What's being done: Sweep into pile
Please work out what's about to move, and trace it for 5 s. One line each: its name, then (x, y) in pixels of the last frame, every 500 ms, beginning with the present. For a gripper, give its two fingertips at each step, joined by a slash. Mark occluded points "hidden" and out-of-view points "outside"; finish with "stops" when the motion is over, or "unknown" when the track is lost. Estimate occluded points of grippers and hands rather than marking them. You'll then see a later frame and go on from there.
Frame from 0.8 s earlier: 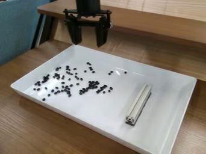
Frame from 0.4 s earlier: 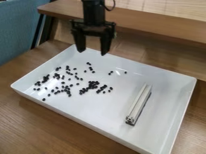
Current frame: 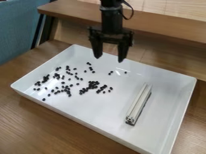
silver aluminum bar: (139, 104) (139, 104) (139, 104) (139, 104) (139, 104) (139, 104) (131, 98) (120, 93) (108, 88) (85, 85) (76, 80)
black beans: (72, 82) (72, 82) (72, 82) (72, 82) (72, 82) (72, 82) (72, 82) (72, 82) (70, 82) (64, 80) (60, 79)
black robot gripper: (98, 59)/(120, 62) (109, 70)/(132, 75) (120, 82)/(144, 87) (126, 91)/(151, 97) (127, 99)/(151, 106) (130, 107)/(146, 112) (123, 102)/(136, 106) (114, 96)/(125, 102) (101, 91)/(112, 95) (79, 88)/(89, 93) (70, 82)/(80, 87)

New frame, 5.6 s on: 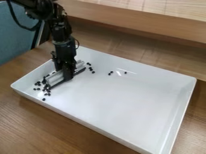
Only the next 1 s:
black robot gripper: (59, 75)/(69, 81) (59, 74)/(71, 79) (58, 73)/(73, 77)

